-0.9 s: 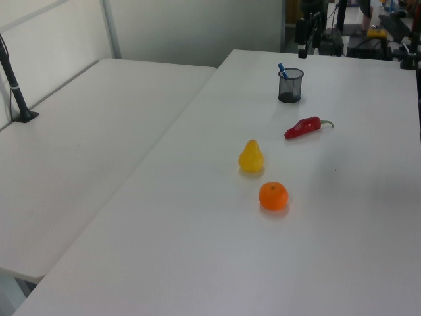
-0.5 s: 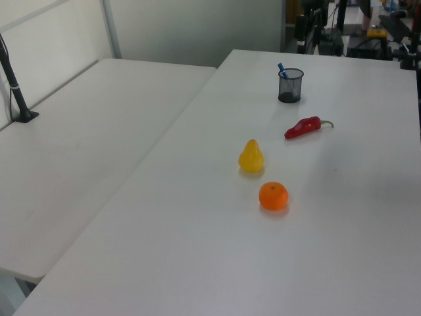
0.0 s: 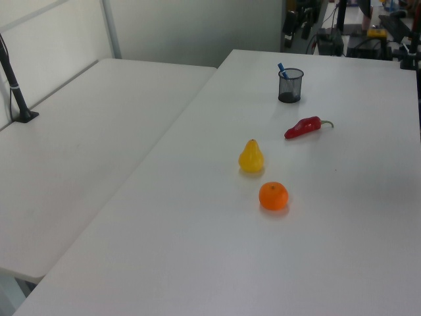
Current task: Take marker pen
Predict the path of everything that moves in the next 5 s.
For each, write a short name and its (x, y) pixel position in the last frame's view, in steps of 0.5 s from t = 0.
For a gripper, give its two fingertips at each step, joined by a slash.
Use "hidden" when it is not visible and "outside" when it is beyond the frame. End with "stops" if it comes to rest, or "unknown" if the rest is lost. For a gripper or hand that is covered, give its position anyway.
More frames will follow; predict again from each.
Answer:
blue and white marker pen: (288, 81) (288, 81) (288, 81) (288, 81) (288, 81) (288, 81) (288, 81) (285, 74) (280, 52) (282, 46) (287, 69)
gripper: (303, 40)/(287, 47) (290, 39)/(274, 46) (286, 47)/(269, 53) (286, 50)/(270, 58) (287, 56)/(271, 64) (281, 64)/(270, 71) (278, 69)/(275, 71) (275, 60)/(272, 62) (271, 35)/(268, 37) (274, 28)/(271, 28) (271, 54)/(268, 55)

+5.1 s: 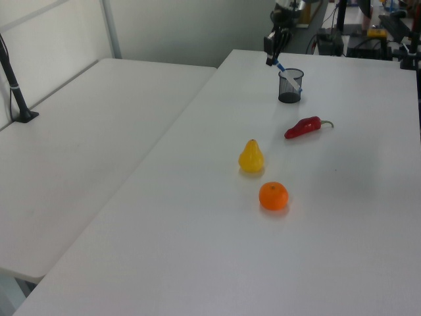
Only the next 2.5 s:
blue and white marker pen: (288, 76) (298, 112) (306, 144) (310, 165) (307, 173) (306, 174)
gripper: (272, 65)/(269, 66) (277, 107)/(275, 109) (282, 143)/(281, 145) (287, 165)/(287, 169) (284, 158)/(282, 168) (290, 95)/(281, 108)

